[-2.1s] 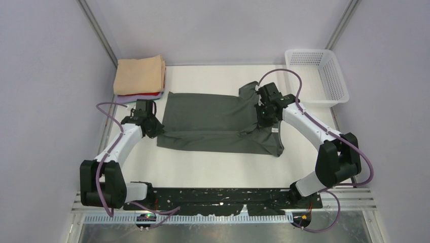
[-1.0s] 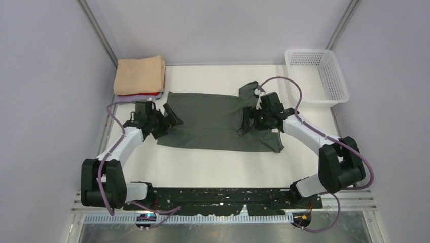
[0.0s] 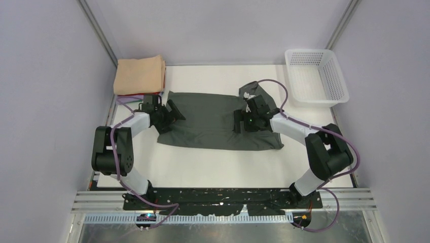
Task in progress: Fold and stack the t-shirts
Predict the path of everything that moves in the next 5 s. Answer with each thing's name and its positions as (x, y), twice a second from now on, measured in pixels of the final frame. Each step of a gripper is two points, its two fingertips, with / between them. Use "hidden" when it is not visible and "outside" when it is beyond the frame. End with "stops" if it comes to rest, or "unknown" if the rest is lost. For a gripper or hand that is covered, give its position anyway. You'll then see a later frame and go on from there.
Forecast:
dark grey-green t-shirt: (220, 120) (221, 126) (223, 145) (224, 149) stops
robot's left gripper: (172, 129)/(184, 118) (171, 138)/(185, 128) (170, 159)/(184, 149) (169, 161)/(183, 151) (163, 131)/(178, 120) (166, 119)/(178, 110) (169, 119)/(172, 116) stops
robot's right gripper: (235, 131)/(251, 129) (239, 144)/(255, 143) (245, 171)/(261, 169) (246, 167)/(263, 164) (239, 148)/(255, 144) (242, 142)/(258, 139) (243, 142)/(260, 139) (248, 132)/(266, 131) (249, 96)/(264, 98) (252, 105)/(262, 106) (259, 107)/(260, 107)

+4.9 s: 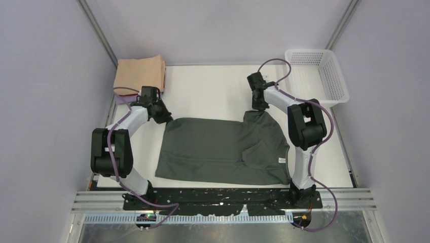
dark grey-green t-shirt: (224, 150) (224, 152) (224, 156) (224, 160) (224, 160) (224, 160) (221, 146) (220, 133) (221, 124) stops
robot's left gripper: (172, 119)/(172, 119) (170, 125)/(170, 125) (166, 135)/(166, 135) (164, 149)/(164, 149) (153, 156)/(168, 145) (170, 149)/(182, 139) (180, 151)/(190, 142) (195, 160)/(206, 153) (216, 159)/(227, 153) (221, 158)/(233, 155) (194, 157)/(209, 156)
robot's right gripper: (259, 109)/(259, 109) (259, 114)/(259, 114) (265, 129)/(266, 129) (267, 154)/(268, 154) (260, 167)/(276, 165) (249, 162)/(266, 163) (243, 132)/(258, 138) (226, 98)/(240, 103) (213, 81)/(225, 86) (211, 79)/(224, 84) (234, 88)/(250, 88)

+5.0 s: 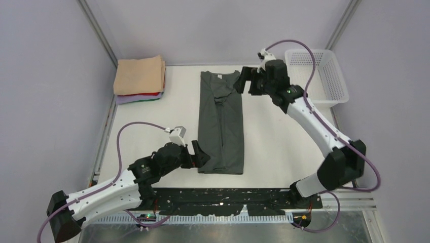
dark grey-green t-shirt: (221, 122) (221, 122) (221, 122) (220, 126) (220, 122) (220, 113) (220, 109) stops
robot's left gripper: (194, 156)/(210, 156) (193, 170)/(206, 169) (203, 170)/(205, 170) (203, 174)/(203, 174) (203, 160)/(203, 160) (205, 131)/(205, 131) (206, 113)/(206, 113) (205, 108)/(205, 108) (198, 114)/(211, 108) (192, 136)/(205, 130) (200, 136)/(205, 133)
robot's right gripper: (233, 87)/(250, 87) (234, 159)/(249, 156) (237, 174)/(246, 171) (240, 177)/(240, 177) (233, 162)/(233, 162) (233, 134)/(233, 134) (233, 115)/(234, 115) (235, 111)/(236, 111) (231, 111)/(244, 113) (235, 130)/(248, 132) (235, 135)/(244, 137)

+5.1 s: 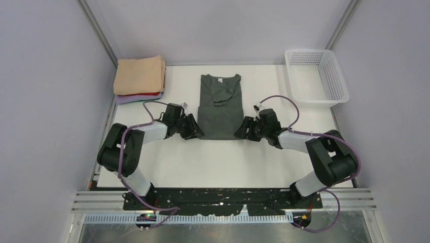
dark grey-green t-shirt: (220, 107) (220, 108) (220, 115) (219, 136) (216, 138) (215, 134) (217, 127) (217, 120) (219, 117) (221, 116) (223, 116)
robot's left gripper: (200, 136)/(204, 134) (201, 138)/(203, 137) (201, 144)/(201, 144) (196, 160)/(196, 160) (190, 153)/(190, 153) (189, 131)/(189, 131) (193, 115)/(193, 115) (197, 103)/(197, 103) (203, 100)/(203, 100) (204, 99)/(204, 99) (208, 98)/(208, 97)
robot's right gripper: (235, 135)/(243, 137) (234, 136)/(241, 137) (239, 145)/(239, 145) (240, 166)/(241, 166) (237, 155)/(237, 155) (238, 133)/(239, 133) (240, 118)/(240, 118) (238, 107)/(238, 107) (241, 105)/(242, 105) (242, 104)/(243, 104) (246, 106)/(246, 106)

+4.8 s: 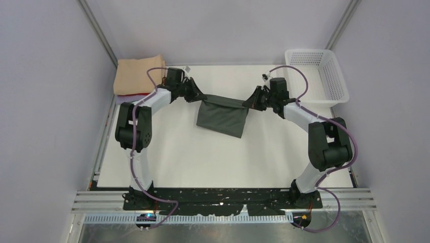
dark grey-green t-shirt: (222, 115) (224, 116) (224, 116) (224, 116) (224, 115) (224, 129) (224, 138) stops
robot's left gripper: (206, 97)/(206, 97) (205, 102)/(216, 94) (209, 108)/(220, 103) (209, 125)/(220, 119) (208, 125)/(219, 119) (208, 140)/(218, 135) (207, 148)/(219, 148) (212, 120)/(225, 117) (215, 123)/(226, 117) (200, 121)/(214, 117) (203, 133)/(215, 130)
robot's right gripper: (245, 105)/(245, 105) (242, 105)/(255, 111) (234, 110)/(247, 112) (219, 110)/(231, 112) (222, 98)/(234, 102) (219, 110)/(231, 114) (223, 115)/(237, 116) (230, 117)/(244, 119) (234, 119)/(246, 122) (247, 114)/(261, 116) (255, 122)/(270, 124)

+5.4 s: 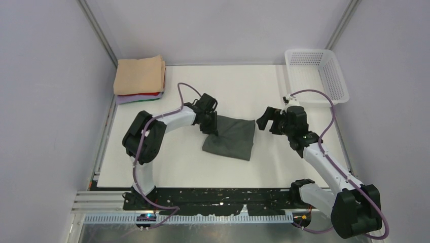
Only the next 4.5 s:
dark grey-green t-shirt: (230, 138) (218, 128) (197, 105) (180, 90) (168, 74) (160, 68) (152, 70) (146, 71) (144, 72) (142, 72)
robot's left gripper: (216, 134)/(218, 134) (208, 126)/(208, 126) (185, 89)/(185, 89) (165, 69)/(165, 69) (158, 58)/(158, 58) (147, 52)/(147, 52) (138, 64)/(138, 64) (127, 67)/(128, 67) (119, 68)/(137, 62) (144, 71)/(160, 64)
robot's right gripper: (257, 122)/(273, 124) (262, 121)/(278, 124) (272, 120)/(289, 125) (275, 120)/(292, 126) (280, 119)/(297, 127) (282, 120)/(299, 127) (283, 121)/(301, 129) (283, 122)/(301, 130) (281, 121)/(298, 128) (276, 120)/(294, 126)

